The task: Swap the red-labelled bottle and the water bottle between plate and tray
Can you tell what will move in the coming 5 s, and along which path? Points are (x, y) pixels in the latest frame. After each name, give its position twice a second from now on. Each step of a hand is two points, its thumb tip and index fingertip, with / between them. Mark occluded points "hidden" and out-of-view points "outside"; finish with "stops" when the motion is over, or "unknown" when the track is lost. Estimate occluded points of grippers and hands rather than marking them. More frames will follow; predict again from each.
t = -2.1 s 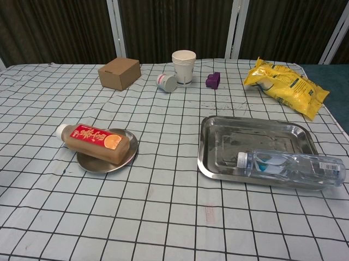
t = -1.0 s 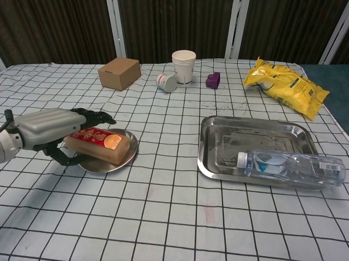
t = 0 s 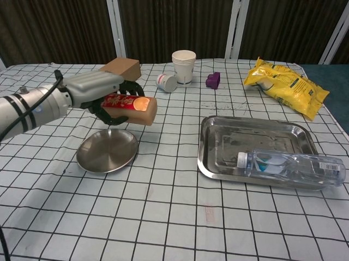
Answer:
red-labelled juice bottle: (124, 108) (141, 101) (147, 111) stops
clear water bottle: (292, 167) (292, 167) (292, 167) (292, 167) (292, 167) (291, 167) (287, 160) (225, 143) (149, 186) (136, 182) (136, 172)
left robot hand: (128, 118)/(144, 96) (147, 108)/(160, 85) (145, 115)/(164, 81) (129, 113)/(152, 72) outside outside outside outside outside outside outside
right robot hand: outside outside outside outside (310, 181)/(285, 124) (290, 183)/(275, 144) (274, 170)/(270, 141) (213, 156)/(208, 123) (141, 201)/(137, 166) (145, 186)/(126, 134) (169, 145)/(154, 96)

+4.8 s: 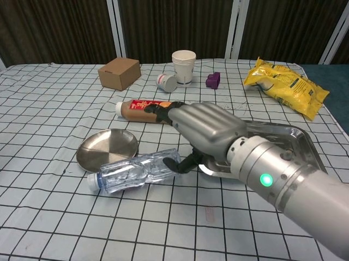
red-labelled juice bottle: (147, 111) (147, 111) (147, 111) (147, 111) (148, 112) (162, 93) (246, 83) (282, 109) (274, 140) (266, 145) (264, 142)
left robot hand: outside outside outside outside outside outside outside outside outside (0, 152)/(11, 101) (60, 183)/(91, 124)
right robot hand: (164, 160)/(145, 110) (177, 120)/(170, 72) (160, 126)/(157, 90) (155, 124)/(156, 99) (156, 123)/(158, 101) (162, 94)/(167, 71) (252, 82)/(251, 59) (294, 108)/(289, 87) (297, 145)/(288, 107) (324, 152)/(311, 92) outside

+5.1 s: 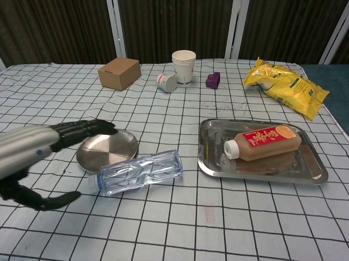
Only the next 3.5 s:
clear water bottle: (137, 173) (137, 173) (136, 171) (139, 138) (101, 136) (98, 140) stops
left robot hand: (80, 194)/(117, 132) (139, 190)/(167, 140) (137, 188)/(157, 148) (140, 156)/(156, 116) (101, 150)/(119, 118) (98, 156)/(120, 114) (91, 155)/(113, 110) (47, 140)/(70, 88)

